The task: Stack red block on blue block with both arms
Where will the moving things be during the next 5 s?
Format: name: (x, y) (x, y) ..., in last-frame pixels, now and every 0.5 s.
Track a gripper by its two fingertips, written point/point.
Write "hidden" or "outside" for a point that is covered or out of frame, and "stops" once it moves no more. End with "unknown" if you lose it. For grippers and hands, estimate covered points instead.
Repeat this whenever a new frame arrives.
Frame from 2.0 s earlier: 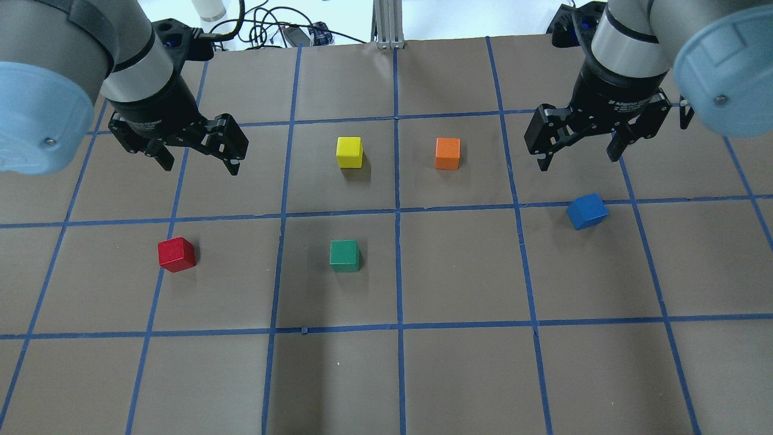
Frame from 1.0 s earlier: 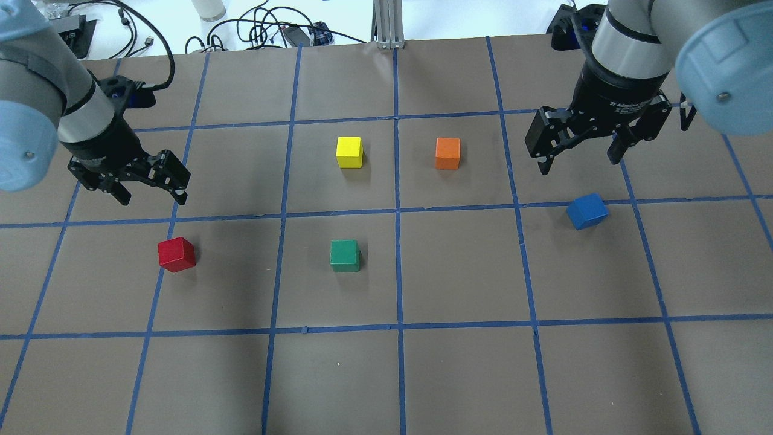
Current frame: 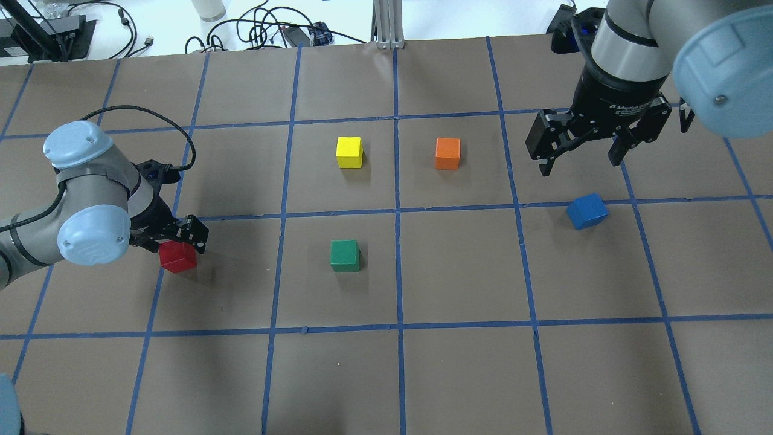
red block: (178, 255) (178, 255) (188, 240) (265, 213) (355, 204) (387, 201) (395, 202) stops
robot's left gripper: (159, 252)/(201, 249) (164, 259)/(194, 256) (173, 249)/(198, 247) (253, 215)/(278, 218) (349, 203)/(375, 207) (376, 201)/(401, 203) (383, 205)/(408, 206) (359, 177)/(402, 179) (285, 151)/(333, 158) (207, 157)/(262, 165) (179, 159)/(237, 167)
robot's right gripper: (546, 170)/(609, 161) (545, 171)/(609, 162) (545, 170)/(608, 162) (545, 170)/(609, 161) (546, 170)/(610, 161) (546, 170)/(610, 161) (545, 170)/(609, 162) (544, 169)/(608, 161) (542, 157)/(604, 150) (517, 147)/(576, 144) (485, 142)/(540, 145)

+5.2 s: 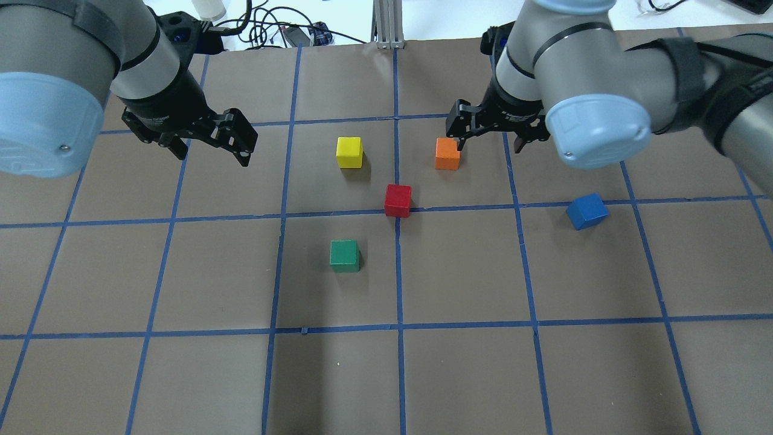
red block: (397, 201) (397, 201) (397, 201) (397, 201) (397, 201) (397, 199) (410, 193) (461, 177) (510, 164) (542, 172) (575, 181)
robot's right gripper: (462, 145)/(514, 148) (411, 154)/(459, 157) (397, 171)/(441, 175) (385, 184)/(427, 188) (379, 193)/(421, 197) (381, 194)/(413, 198) (386, 187)/(411, 190) (424, 165)/(451, 169) (495, 159)/(525, 160) (539, 166)/(568, 163) (592, 176)/(619, 170)

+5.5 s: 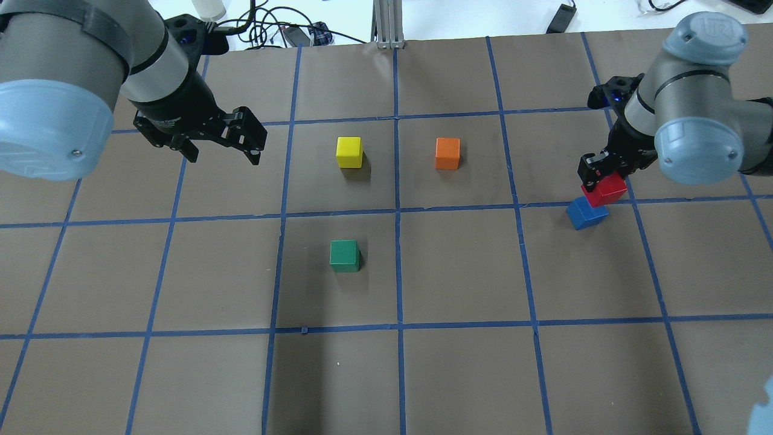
robot's right gripper: (589, 187)/(614, 181) (585, 194)/(610, 188) (587, 198)/(611, 191) (586, 199)/(611, 192) (585, 201)/(611, 193) (582, 201)/(617, 191) (596, 168)/(642, 156) (589, 131)/(645, 121) (541, 134)/(598, 124) (539, 140)/(600, 131) (526, 149)/(589, 140)

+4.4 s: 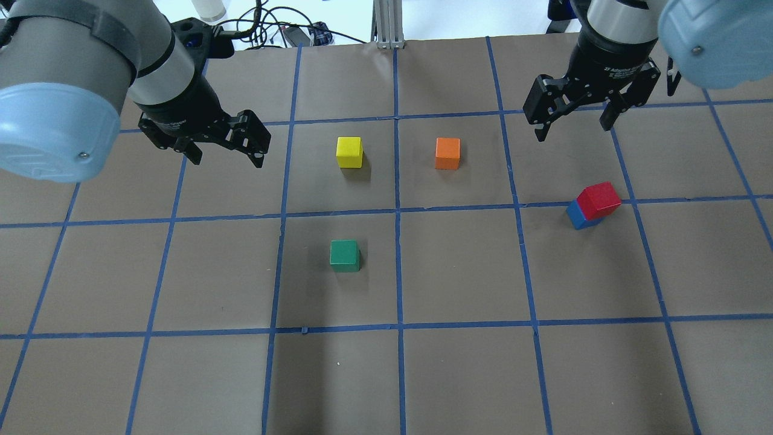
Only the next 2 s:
robot's right gripper: (541, 136)/(601, 126) (528, 148)/(590, 139) stops

